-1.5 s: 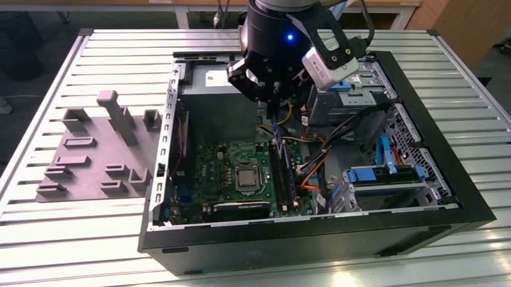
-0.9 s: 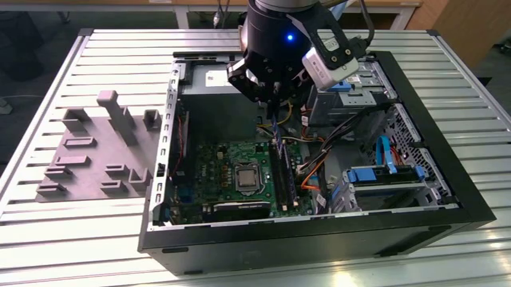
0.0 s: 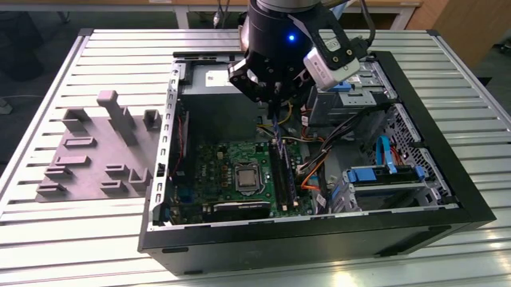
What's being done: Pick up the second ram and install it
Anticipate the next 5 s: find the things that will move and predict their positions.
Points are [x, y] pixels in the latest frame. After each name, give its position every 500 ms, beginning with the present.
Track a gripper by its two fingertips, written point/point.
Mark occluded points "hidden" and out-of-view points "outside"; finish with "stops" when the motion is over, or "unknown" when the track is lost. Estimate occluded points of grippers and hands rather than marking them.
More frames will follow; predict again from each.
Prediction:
dark RAM stick: [275, 130] [276, 132] [276, 136] [276, 140] [276, 143] [277, 145] [277, 148] [279, 150] [279, 153] stops
gripper: [274, 119]/[271, 119] [275, 121]/[272, 121] [275, 125]/[272, 125] [275, 129]/[272, 129] [275, 134]/[272, 135] [275, 138]/[273, 138] [276, 138]/[273, 139] [277, 141]/[275, 142] [278, 144]/[275, 145] stops

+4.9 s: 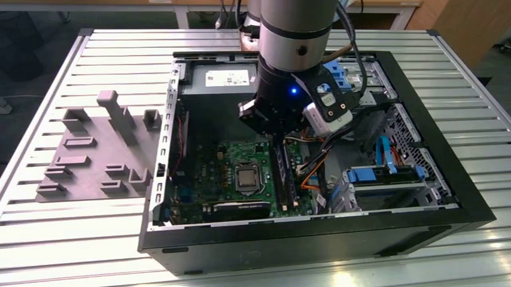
dark RAM stick: [280, 155] [281, 155] [282, 155] [281, 157] [281, 159] [282, 162] [282, 164] [282, 165] stops
gripper: [278, 146]/[276, 146] [279, 146]/[276, 146] [279, 147]/[277, 147] [279, 150]/[277, 150] [278, 152]/[276, 153] [279, 155]/[277, 155] [280, 158]/[277, 158] [279, 160]/[277, 160] [279, 160]/[277, 160] stops

